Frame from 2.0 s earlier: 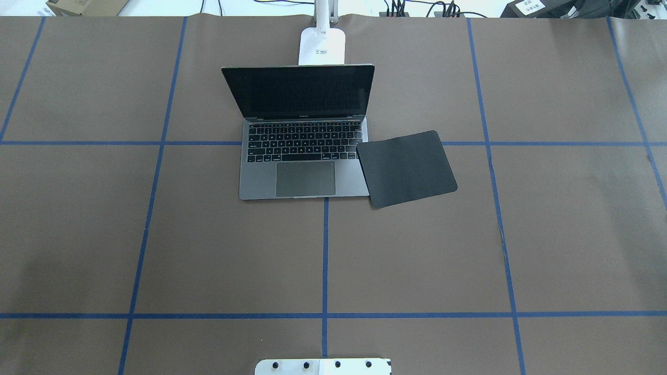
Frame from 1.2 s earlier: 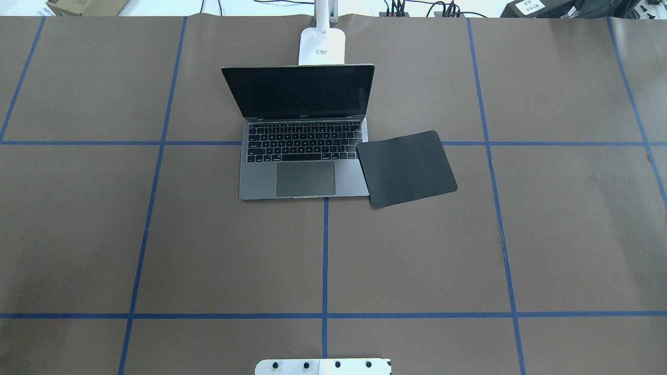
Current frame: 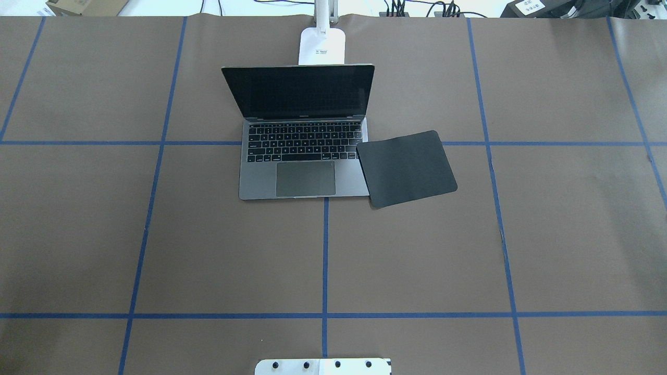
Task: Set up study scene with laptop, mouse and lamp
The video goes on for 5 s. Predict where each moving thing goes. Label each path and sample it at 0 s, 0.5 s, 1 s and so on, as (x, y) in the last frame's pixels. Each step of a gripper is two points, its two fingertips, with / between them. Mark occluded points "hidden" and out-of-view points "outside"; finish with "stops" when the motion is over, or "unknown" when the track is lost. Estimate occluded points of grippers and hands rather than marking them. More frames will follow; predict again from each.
white computer mouse: hidden hidden hidden hidden hidden hidden hidden (137, 301) (214, 256) (290, 211) (346, 177)
robot's left gripper: outside outside outside outside outside outside (45, 364)/(71, 365) (124, 305)/(150, 303) (199, 254)/(228, 250) (274, 214)/(304, 209) (344, 175)/(373, 170)

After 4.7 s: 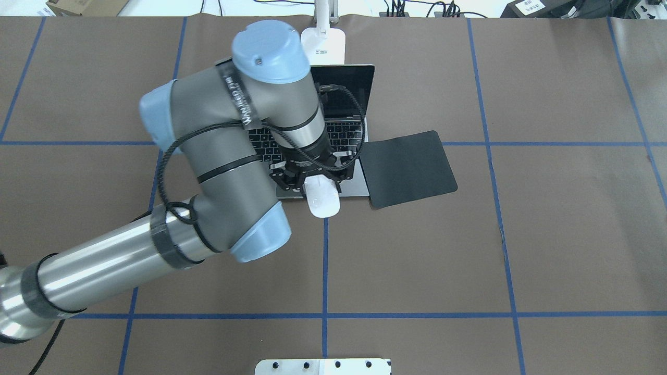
white computer mouse: (321, 193) (363, 166) (397, 146) (411, 148) (413, 168) (413, 175) (410, 172) (405, 169) stops
robot's left gripper: (305, 196)/(335, 191) (362, 164)/(390, 159) (381, 146)/(407, 141) (396, 151)/(420, 146) (401, 171)/(425, 167) (403, 178)/(427, 174) (399, 174)/(423, 168) (395, 171)/(423, 164) (393, 169)/(425, 163) (375, 169)/(413, 163) (306, 162)/(346, 160)

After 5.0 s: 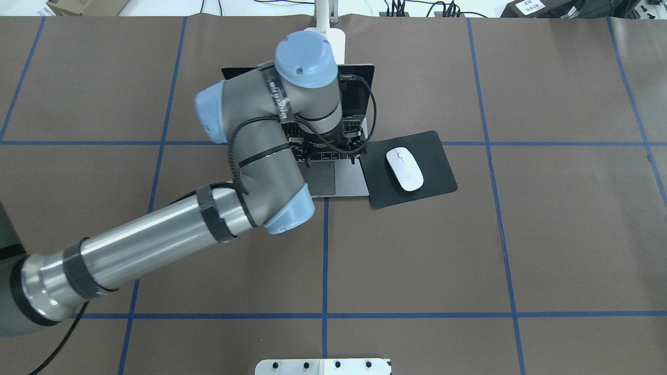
robot's left gripper: (312, 163)/(352, 160) (199, 142)/(238, 148) (57, 119)/(94, 131) outside outside outside outside outside stops

